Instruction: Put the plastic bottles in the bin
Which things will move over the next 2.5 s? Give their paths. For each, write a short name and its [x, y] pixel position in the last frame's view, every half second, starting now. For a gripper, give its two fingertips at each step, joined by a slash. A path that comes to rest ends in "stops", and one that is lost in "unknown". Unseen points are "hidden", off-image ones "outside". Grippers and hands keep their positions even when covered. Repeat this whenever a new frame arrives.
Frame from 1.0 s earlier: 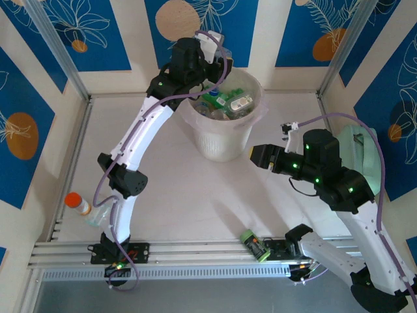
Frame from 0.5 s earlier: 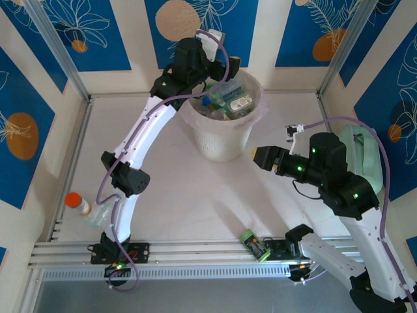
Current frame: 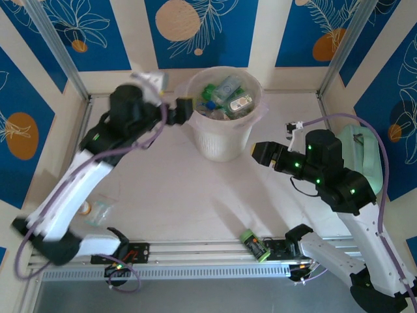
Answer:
robot's left gripper: [164, 92]/[190, 98] [116, 158]/[144, 159] [111, 156]/[136, 155] [114, 151]/[137, 150] [119, 150]/[141, 149] [124, 148]/[146, 149]
robot's right gripper: [253, 147]/[266, 151] [261, 158]/[285, 164] [294, 163]/[316, 175] [281, 147]/[302, 154] [267, 147]/[289, 148] [267, 146]/[289, 147]

